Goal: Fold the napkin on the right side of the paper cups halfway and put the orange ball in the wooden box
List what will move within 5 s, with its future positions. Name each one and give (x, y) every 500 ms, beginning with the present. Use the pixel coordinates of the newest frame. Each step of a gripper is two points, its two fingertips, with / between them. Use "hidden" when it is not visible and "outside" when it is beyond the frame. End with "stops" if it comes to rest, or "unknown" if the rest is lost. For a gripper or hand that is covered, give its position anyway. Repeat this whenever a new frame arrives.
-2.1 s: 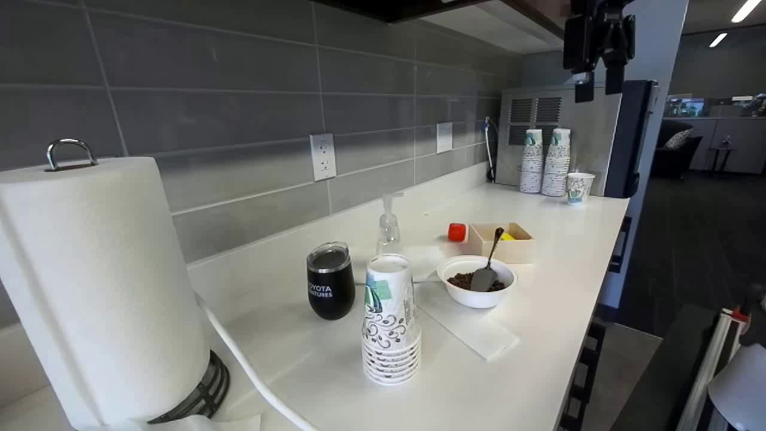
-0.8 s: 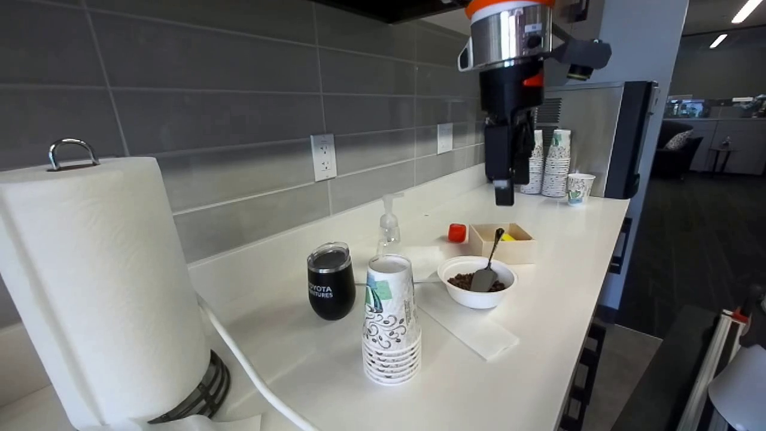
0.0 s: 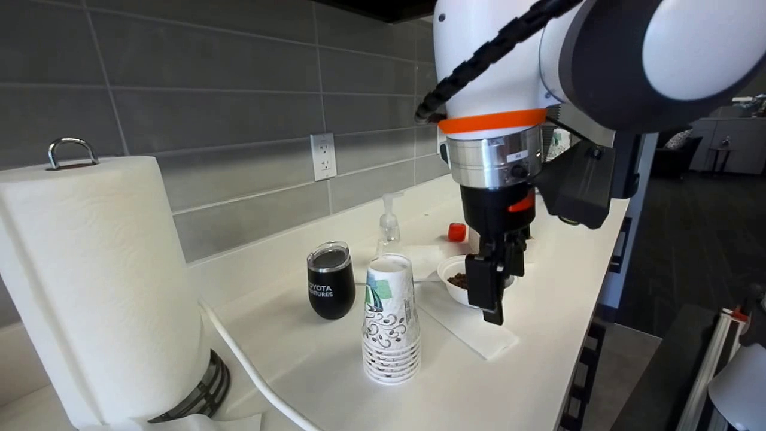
white paper napkin: (462, 318) (462, 318) (462, 318) (462, 318) (462, 318) (462, 319) (473, 330) (490, 352) (505, 362) (518, 353) (521, 364)
gripper: (513, 273)/(494, 316) (507, 296)/(483, 342) (498, 307)/(474, 349) (502, 328)/(484, 365) (494, 347)/(488, 359) (490, 348)/(489, 351) (501, 354)/(499, 357) (536, 389)/(535, 393) (546, 354)/(547, 357) (566, 315)/(567, 316) (565, 340)/(566, 342)

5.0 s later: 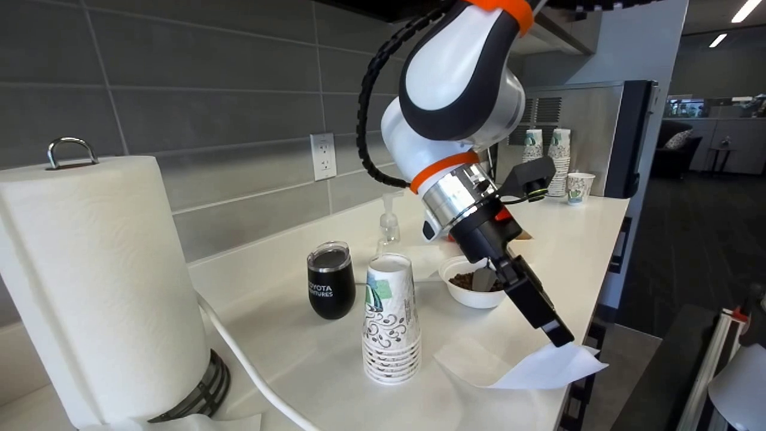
white paper napkin: (521, 364) (501, 358) (482, 351) (464, 345) (454, 343) (452, 351) (451, 358) (451, 359) (453, 362) stops
gripper: (565, 340)/(566, 342) (520, 337)/(520, 339) (492, 325)/(492, 327) (462, 305)/(462, 308) (446, 307)/(446, 310) (450, 320)/(449, 323) (450, 331)/(450, 334) (450, 329)/(449, 332) (453, 345)/(453, 348) (456, 358)/(455, 361) (455, 355)/(454, 361)

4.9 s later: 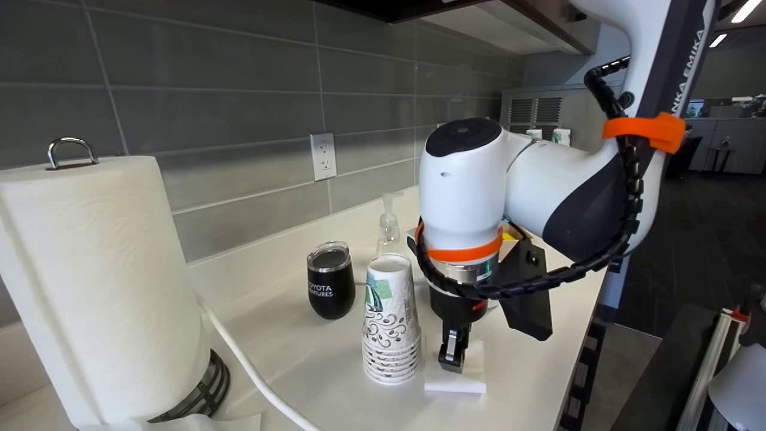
white paper napkin: (456, 366) (448, 370) (445, 376) (444, 367) (444, 362) (440, 376) (434, 394) stops
gripper: (455, 357)/(454, 361) (455, 336)/(449, 361) (458, 318)/(445, 363) (445, 293)/(428, 334) (442, 273)/(424, 311) (463, 256)/(442, 291) (479, 208)/(454, 231) (501, 176)/(478, 190) (497, 190)/(480, 203) (473, 198)/(459, 209) (474, 198)/(461, 207)

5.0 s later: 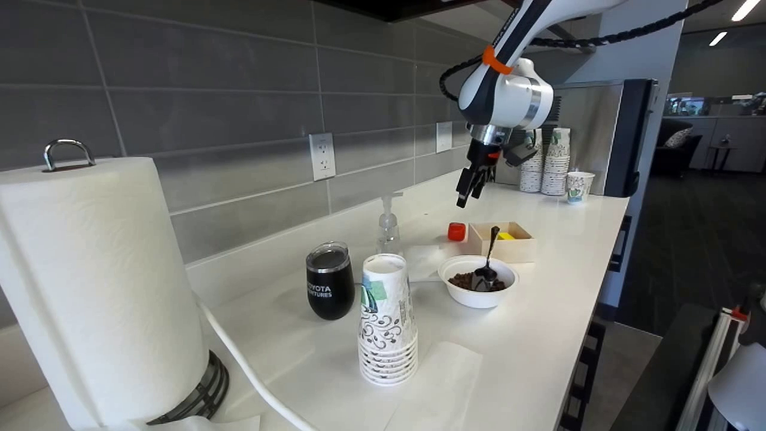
gripper: (474, 198)/(461, 207) (474, 203)/(460, 211) (480, 208)/(465, 216) (467, 208)/(451, 215) (462, 217)/(445, 222) (458, 227)/(441, 231) (451, 231)/(445, 233) (452, 227)/(450, 227) (458, 221)/(444, 225) (464, 222)/(444, 228) (462, 230)/(449, 234)

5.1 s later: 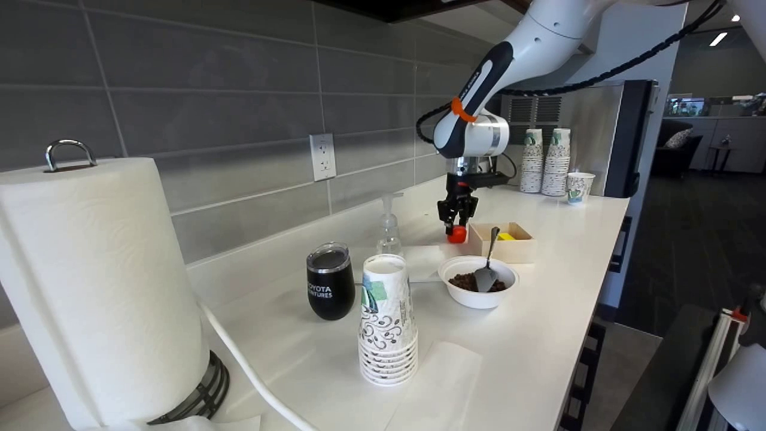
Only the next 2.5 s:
orange ball: (457, 235) (455, 232) (452, 222) (456, 211) (475, 227) (491, 239)
gripper: (461, 231)/(450, 234) (459, 231)/(451, 233) (453, 220)/(446, 222) (460, 206)/(451, 208) (491, 218)/(482, 219) (503, 219)/(485, 223)

